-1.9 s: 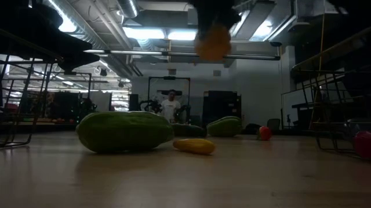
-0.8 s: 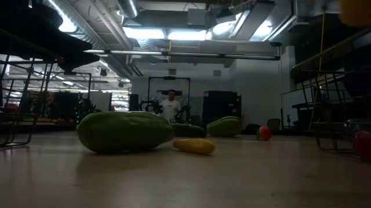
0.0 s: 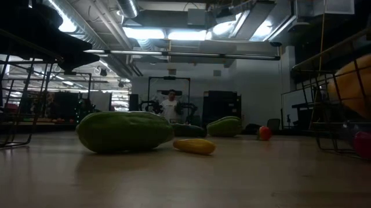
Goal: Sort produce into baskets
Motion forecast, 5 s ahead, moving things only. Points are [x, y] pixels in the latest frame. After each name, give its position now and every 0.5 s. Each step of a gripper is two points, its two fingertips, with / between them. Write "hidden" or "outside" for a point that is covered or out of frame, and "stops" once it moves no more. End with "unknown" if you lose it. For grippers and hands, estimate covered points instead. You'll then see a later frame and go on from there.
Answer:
orange sweet potato: [356, 87] [369, 103] hidden hidden hidden hidden hidden hidden hidden hidden hidden
green chayote squash: [124, 132] [124, 132] [124, 132] [124, 132] [128, 129] [122, 132] [131, 105] [199, 76] [267, 47] [328, 24] [354, 20]
wire basket with vegetables: [339, 92] [339, 92] [339, 92] [339, 92] [339, 92] [339, 92] [339, 92] [339, 92] [339, 92] [341, 93] [350, 96]
robot's right gripper: outside outside outside [133, 79]/[128, 79] [126, 119]/[122, 119] [126, 134]/[125, 133] [133, 105]/[134, 111] [194, 41]/[189, 51] [279, 27]/[274, 31] [361, 31]/[346, 33] outside

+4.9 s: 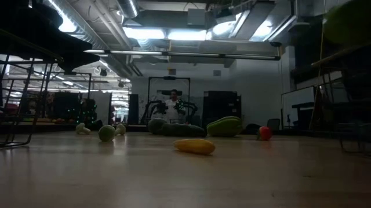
green chayote squash: [354, 22] [354, 12] hidden hidden hidden hidden hidden hidden hidden hidden hidden
robot's right gripper: outside outside outside outside outside [215, 1]/[230, 22] [170, 38]/[191, 47] [154, 69]/[171, 76] [163, 116]/[179, 118] [168, 121]/[178, 122] [172, 132]/[179, 131]

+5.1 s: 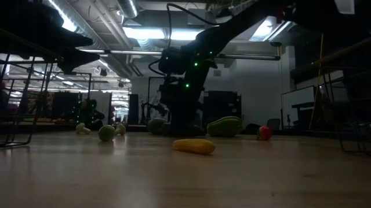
dark green cucumber: [183, 130] [185, 78] hidden hidden hidden hidden hidden hidden hidden hidden hidden
robot's left gripper: [100, 57]/[92, 43] [100, 32]/[92, 14] [108, 19]/outside [141, 12]/outside [163, 28]/[166, 8] [163, 34]/[168, 18] [166, 54]/[176, 45] [169, 73]/[174, 73] [164, 83]/[165, 87] [164, 107]/[163, 112] [162, 112]/[163, 118]
robot's right gripper: [173, 131]/[178, 130] [175, 86]/[180, 88] outside/[201, 4] outside outside outside outside outside outside outside outside

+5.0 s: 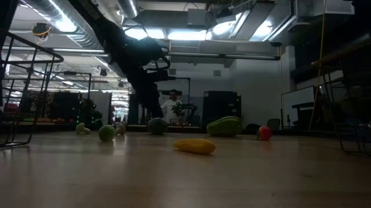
dark avocado: [158, 126] [158, 126] [157, 126] [155, 127] [151, 127] [152, 127] [152, 127] [148, 127] stops
robot's left gripper: [162, 112]/[163, 118] [161, 118]/[166, 121] [159, 122]/[163, 123] [158, 125]/[158, 127] [156, 129]/[154, 131] [154, 132]/[160, 129] [152, 134]/[165, 127] [158, 132]/[169, 120] [166, 116]/[171, 106] [156, 116]/[153, 111] [155, 118]/[152, 115]

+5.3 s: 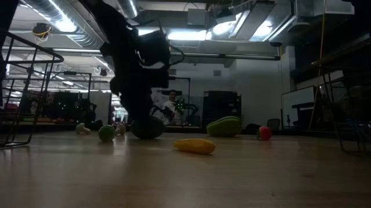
dark avocado: [148, 127] [149, 125] [132, 88] [77, 56] [46, 31] [18, 9] hidden hidden hidden hidden hidden
wire basket with fruit: [24, 89] [24, 89] [24, 89] [18, 88] stops
robot's left gripper: [150, 133]/[147, 132] [149, 135]/[146, 135] [140, 98]/[136, 93] [66, 66]/[47, 52] [68, 57]/[50, 48] [1, 16]/outside outside outside outside outside outside
robot's right gripper: outside outside outside outside outside/[365, 51] outside/[365, 51] outside/[365, 51] outside/[365, 51] outside/[328, 35] [250, 47]/[243, 46] [227, 63]/[230, 62]

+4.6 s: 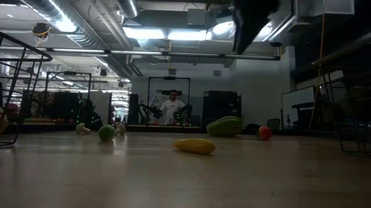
green chayote squash: [224, 127] [224, 127] [224, 127] [224, 127] [224, 127] [224, 127] [222, 127] [221, 127] [250, 85] [280, 44] [340, 9]
robot's left gripper: outside outside [2, 10]/outside [10, 11]/outside [15, 13]/outside [24, 17]/outside [26, 17]/outside [26, 17]/outside [62, 27]/[37, 6] [102, 27]/[85, 7] [111, 27]/[98, 7]
robot's right gripper: [239, 51]/[236, 50] [228, 66]/[229, 65] [221, 92]/[224, 83] [219, 108]/[221, 100] [224, 115]/[224, 108] [226, 119]/[227, 115] [229, 134]/[230, 130] [229, 134]/[230, 130] [237, 110]/[235, 110] [268, 50]/[258, 60] outside/[370, 21]

